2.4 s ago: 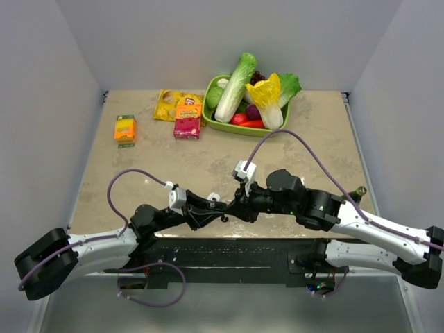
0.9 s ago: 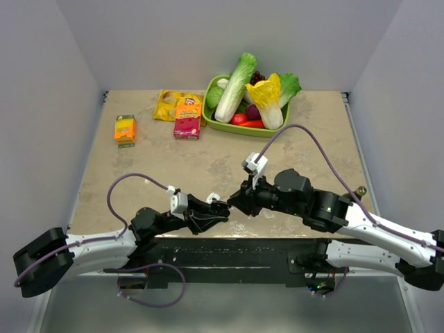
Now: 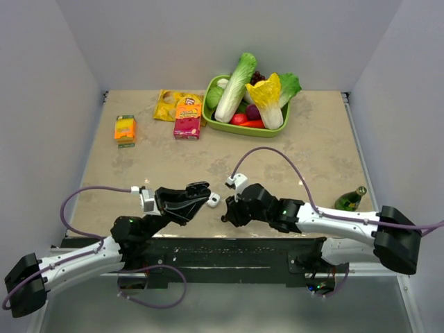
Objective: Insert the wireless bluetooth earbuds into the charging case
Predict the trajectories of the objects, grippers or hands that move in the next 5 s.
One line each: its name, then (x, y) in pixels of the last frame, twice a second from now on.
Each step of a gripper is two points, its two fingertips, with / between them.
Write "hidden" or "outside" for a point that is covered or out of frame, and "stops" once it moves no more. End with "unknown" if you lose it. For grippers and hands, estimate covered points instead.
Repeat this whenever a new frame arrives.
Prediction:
black charging case: (198, 189) (199, 189) (200, 190) (200, 190) (200, 191) (201, 191) (201, 191) (202, 192) (206, 195) (222, 214) (226, 219)
black earbud: (224, 219) (224, 219) (223, 219) (222, 216) (221, 214) (221, 212) (220, 212) (220, 212) (234, 204) (239, 213) hidden
robot's left gripper: (205, 190)/(208, 196) (205, 191)/(208, 197) (206, 192)/(209, 198) (207, 192)/(209, 198) (207, 192)/(210, 198) (207, 192)/(210, 198) (207, 193)/(210, 198) (208, 193)/(210, 199) (210, 194)/(213, 200) (225, 216)/(226, 223) (235, 222)/(234, 229)
robot's right gripper: (225, 217)/(230, 213) (225, 219)/(226, 218) (227, 219)/(227, 219) (227, 208)/(232, 205) (223, 210)/(233, 204) (220, 210)/(229, 204) (219, 210)/(222, 208) (217, 210)/(218, 210) (235, 193)/(235, 193) (237, 207)/(237, 206) (233, 217)/(233, 217)

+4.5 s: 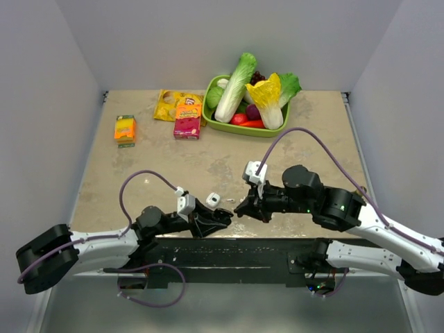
black charging case: (223, 216) (226, 219) (229, 222) (230, 224) (230, 225) (230, 226) (231, 226) (231, 227) (227, 215) (214, 188) (195, 166)
robot's left gripper: (226, 218)/(227, 225) (235, 223)/(234, 230) (235, 225)/(234, 232) (236, 226)/(235, 233) (235, 227)/(234, 234) (235, 228)/(234, 235) (236, 230)/(234, 236) (236, 228)/(235, 235) (235, 225)/(234, 233) (210, 180)/(214, 182) (196, 166)/(200, 165)
robot's right gripper: (236, 209)/(237, 209) (233, 217)/(233, 217) (228, 219)/(228, 218) (226, 220)/(226, 220) (226, 221)/(226, 221) (226, 221)/(226, 220) (226, 224)/(226, 220) (227, 221)/(231, 209) (234, 201)/(242, 190) (237, 202)/(248, 194) (233, 208)/(243, 200)

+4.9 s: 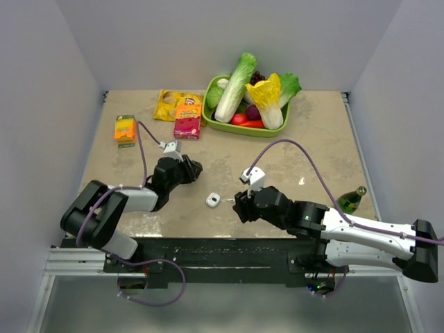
robot's left gripper: (196, 169)/(201, 168) (193, 162)/(204, 159) (169, 166)/(188, 158) (170, 182)/(189, 170) (194, 200)/(198, 200) (207, 210)/(207, 210) (210, 203)/(210, 203) (209, 195)/(209, 195) (204, 190)/(204, 190) (203, 196)/(203, 196) (211, 204)/(211, 204)
robot's right gripper: (233, 207)/(244, 199) (234, 207)/(245, 199) (238, 202)/(249, 196) (240, 198)/(261, 192) (239, 202)/(255, 196) (240, 201)/(256, 195) (243, 202)/(258, 196) stops

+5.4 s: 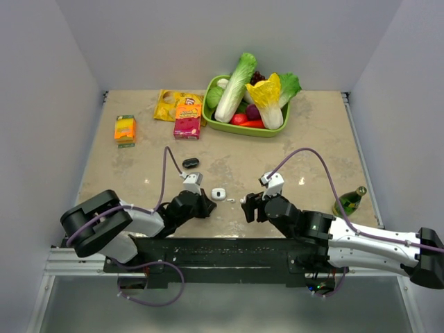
robot's left gripper: (216, 204)/(216, 204) (192, 203)/(213, 202) (197, 192)/(220, 190) (206, 191)/(229, 190) (204, 193)/(225, 193) (208, 193)/(227, 192) (207, 194)/(224, 192) (208, 195)/(224, 193) (209, 195)/(223, 194) (211, 182)/(224, 188) (214, 190)/(222, 205)
robot's right gripper: (242, 204)/(259, 198) (241, 206)/(260, 198) (242, 198)/(261, 190) (243, 198)/(262, 190) (243, 198)/(263, 191) (244, 198)/(263, 191) (244, 199)/(264, 192) (244, 199)/(264, 192) (246, 199)/(265, 192) (240, 193)/(260, 183) (222, 200)/(242, 186)

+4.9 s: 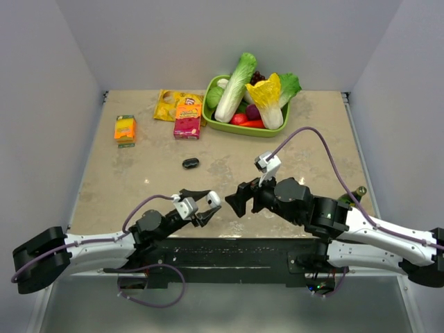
white charging case: (214, 200) (217, 200) (218, 203) (218, 202) (219, 201) (219, 200) (219, 200) (221, 200) (225, 200) (232, 204) (231, 210)
robot's left gripper: (212, 192)/(221, 205) (216, 192)/(224, 207) (218, 195)/(226, 210) (217, 194)/(225, 209) (216, 193)/(224, 208) (216, 192)/(224, 207) (215, 192)/(224, 207) (215, 191)/(224, 206) (211, 188)/(227, 209) (222, 197)/(230, 221) (230, 210)/(231, 227)
robot's right gripper: (226, 197)/(246, 184) (219, 203)/(239, 189) (217, 204)/(235, 191) (221, 198)/(238, 188) (226, 195)/(242, 186) (223, 194)/(233, 188) (220, 196)/(227, 191) (222, 193)/(223, 192) (228, 192)/(228, 191) (235, 194)/(235, 194) (232, 201)/(232, 200)

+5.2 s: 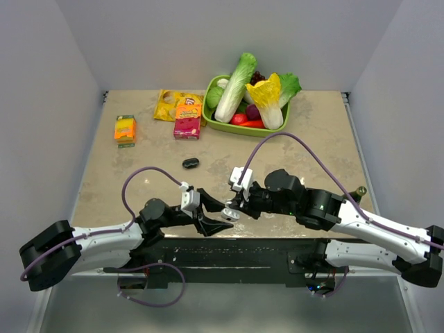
white charging case: (230, 214) (230, 214) (230, 215) (230, 216) (230, 216) (230, 216) (224, 211) (212, 203) (194, 196) (199, 196) (200, 196)
robot's left gripper: (232, 209)/(233, 224) (232, 210)/(233, 223) (233, 211)/(233, 224) (233, 211)/(234, 226) (234, 212)/(234, 226) (234, 217)/(234, 223) (230, 215)/(230, 221) (219, 201)/(220, 207) (203, 196)/(205, 203) (209, 196)/(210, 203) (209, 197)/(211, 203)
robot's right gripper: (230, 203)/(230, 203) (229, 204)/(230, 203) (229, 206)/(229, 205) (229, 207)/(229, 207) (229, 208)/(229, 207) (228, 207)/(229, 206) (223, 208)/(229, 194) (237, 180)/(253, 170) (239, 201)/(246, 198) (236, 204)/(238, 203) (239, 204)/(239, 204)

